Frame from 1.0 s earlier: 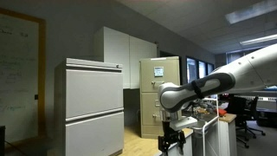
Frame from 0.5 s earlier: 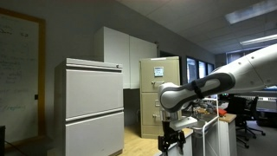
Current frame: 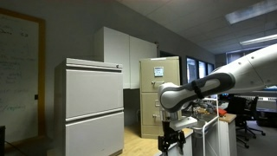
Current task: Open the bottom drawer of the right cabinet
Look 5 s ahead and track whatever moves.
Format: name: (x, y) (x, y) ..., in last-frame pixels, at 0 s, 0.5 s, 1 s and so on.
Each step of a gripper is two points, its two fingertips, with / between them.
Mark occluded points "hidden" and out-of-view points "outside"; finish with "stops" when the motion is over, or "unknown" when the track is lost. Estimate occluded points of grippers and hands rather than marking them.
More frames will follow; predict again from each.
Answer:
gripper: (181, 153)/outside (178, 149)/(164, 152) (163, 132)/(150, 129) (157, 120)/(146, 114) (162, 118)/(154, 111) (165, 119)/(160, 111) (164, 120)/(161, 112) (163, 125)/(159, 117) (161, 123)/(158, 117) (159, 119)/(158, 118) (158, 119)/(157, 118)

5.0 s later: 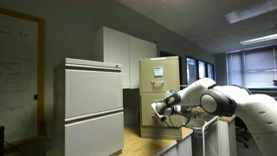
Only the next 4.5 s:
beige filing cabinet drawer: (161, 109) (161, 111) (160, 115) (160, 119) (159, 124) stops
gripper: (158, 119)/(157, 118) (157, 120)/(157, 120) (156, 125)/(156, 124) (155, 131)/(155, 130) (156, 143)/(152, 139) (164, 150)/(153, 139) (166, 150)/(154, 139) (167, 150)/(155, 138) (172, 128)/(160, 116) (178, 126)/(164, 115)

